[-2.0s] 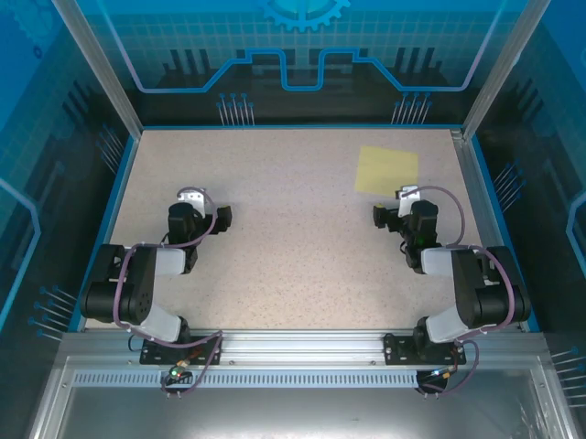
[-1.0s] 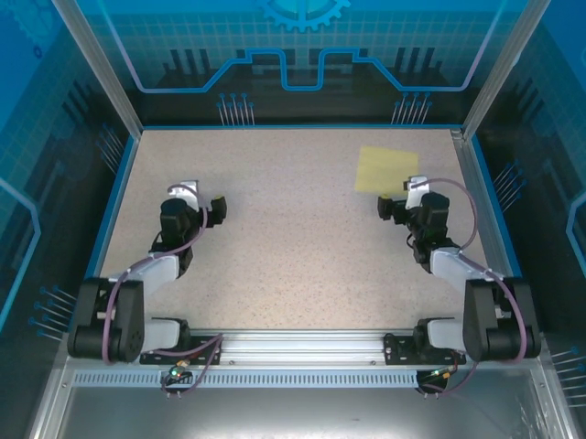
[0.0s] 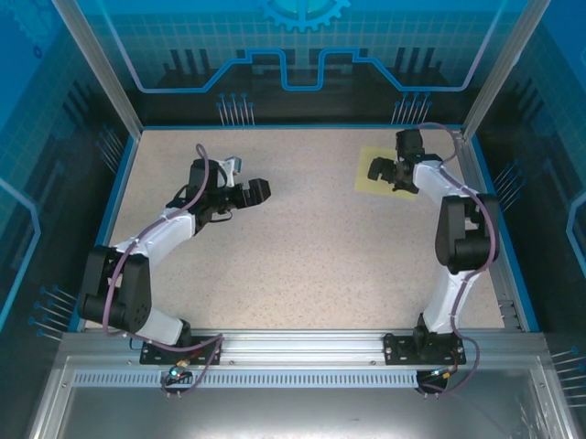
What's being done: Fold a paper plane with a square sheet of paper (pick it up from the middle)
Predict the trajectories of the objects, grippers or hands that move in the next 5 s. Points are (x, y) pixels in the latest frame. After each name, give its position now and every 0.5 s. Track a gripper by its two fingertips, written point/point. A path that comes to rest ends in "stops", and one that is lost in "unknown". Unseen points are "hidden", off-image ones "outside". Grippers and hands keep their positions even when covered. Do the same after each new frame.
yellow square paper sheet: (387, 172) (387, 172) (382, 174) (367, 187) (347, 213) (327, 232) (320, 240) stops
robot's left gripper: (247, 195)/(269, 189) (250, 199)/(272, 193) (252, 200)/(273, 194) (252, 201)/(273, 196) (252, 198)/(272, 194) (246, 203)/(268, 198) (248, 228)/(270, 222) (248, 234)/(270, 228) (249, 236)/(271, 229) stops
robot's right gripper: (375, 175)/(403, 184) (369, 180)/(397, 188) (360, 182)/(388, 188) (341, 196)/(369, 199) (319, 234)/(349, 233) (301, 277)/(330, 265) (309, 257)/(343, 256) (305, 244)/(336, 245) (303, 243)/(334, 244) stops

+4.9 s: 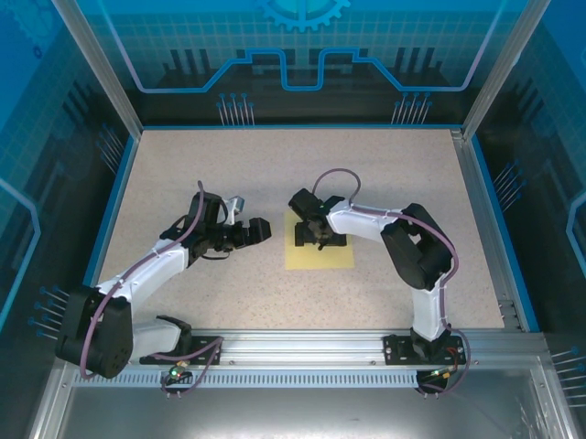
yellow square paper sheet: (319, 239) (317, 237) (316, 236) (314, 239) (309, 243) (303, 250) (296, 256) stops
robot's left gripper: (249, 239)/(271, 232) (249, 242)/(272, 235) (250, 243)/(272, 236) (251, 244)/(273, 237) (246, 244)/(269, 237) (244, 236)/(267, 231) (265, 251)/(288, 245) (276, 257)/(288, 255) (283, 268)/(287, 268) stops
robot's right gripper: (305, 240)/(334, 240) (305, 238)/(329, 238) (307, 237)/(325, 236) (310, 237)/(319, 236) (290, 227)/(298, 227) (285, 238)/(291, 239) (299, 258)/(304, 259) (299, 258)/(305, 259) (299, 258)/(305, 259) (304, 256)/(315, 258) (305, 251)/(320, 251)

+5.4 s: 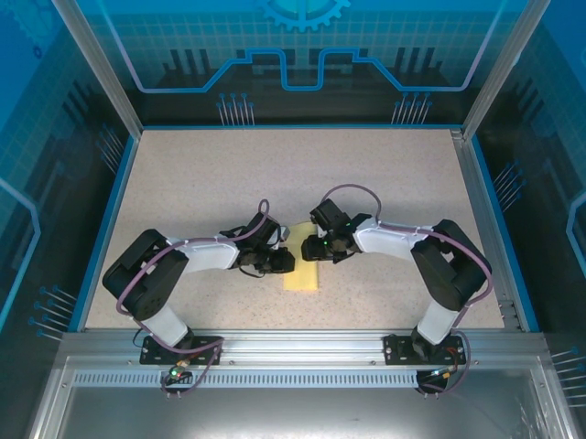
robot's left gripper: (288, 268)/(293, 268) (288, 261)/(292, 261) (283, 259)/(288, 259) (281, 254)/(286, 254) (277, 253)/(281, 253) (274, 252)/(279, 252) (274, 252)/(279, 252) (274, 252)/(279, 252) (274, 253)/(279, 253) (278, 253)/(283, 253) (287, 257)/(292, 256)

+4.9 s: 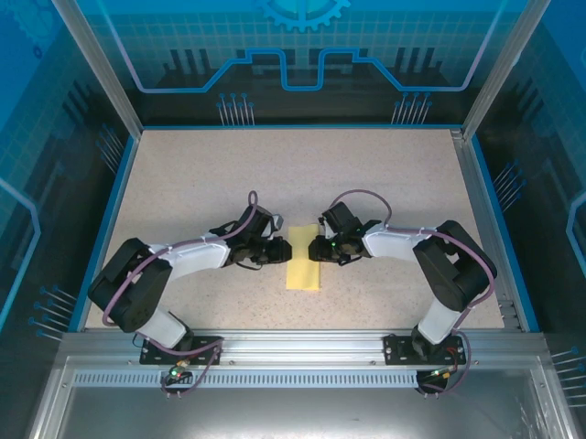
robot's right gripper: (312, 255)/(320, 256) (312, 255)/(320, 256) (313, 256)/(320, 256) (313, 256)/(320, 256) (312, 256)/(320, 256) (312, 256)/(320, 256) (312, 256)/(322, 256) (316, 265)/(323, 266) (308, 270)/(314, 271) (309, 273)/(315, 273) (309, 279)/(314, 280)

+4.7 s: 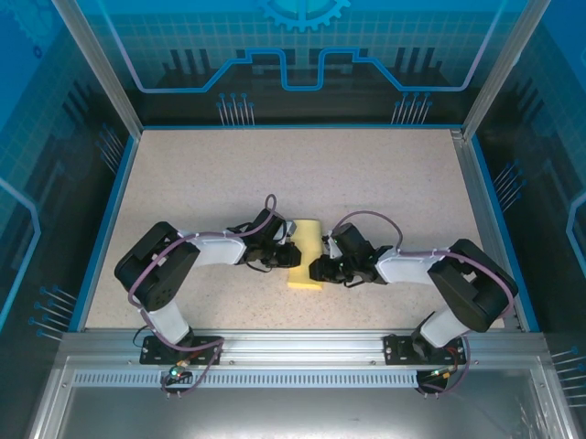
robot's right gripper: (310, 274)/(316, 275) (310, 281)/(316, 281) (315, 286)/(320, 286) (309, 285)/(315, 286) (325, 279)/(330, 279) (314, 259)/(319, 260) (315, 258)/(320, 259) (328, 255)/(333, 256) (311, 254)/(315, 255) (316, 250)/(320, 250) (317, 243)/(321, 244)

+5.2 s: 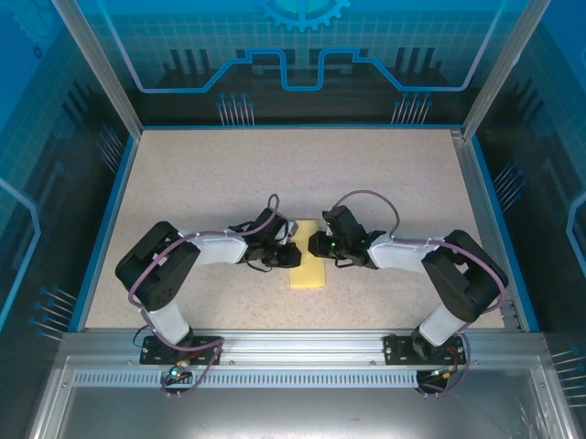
robot's right gripper: (311, 245)/(315, 245) (311, 242)/(315, 243) (321, 236)/(325, 237) (317, 234)/(320, 235) (309, 235)/(312, 235) (314, 232)/(317, 233) (324, 223)/(327, 224) (305, 231)/(308, 232) (312, 224)/(315, 225) (319, 221)/(322, 222) (313, 253)/(317, 253)

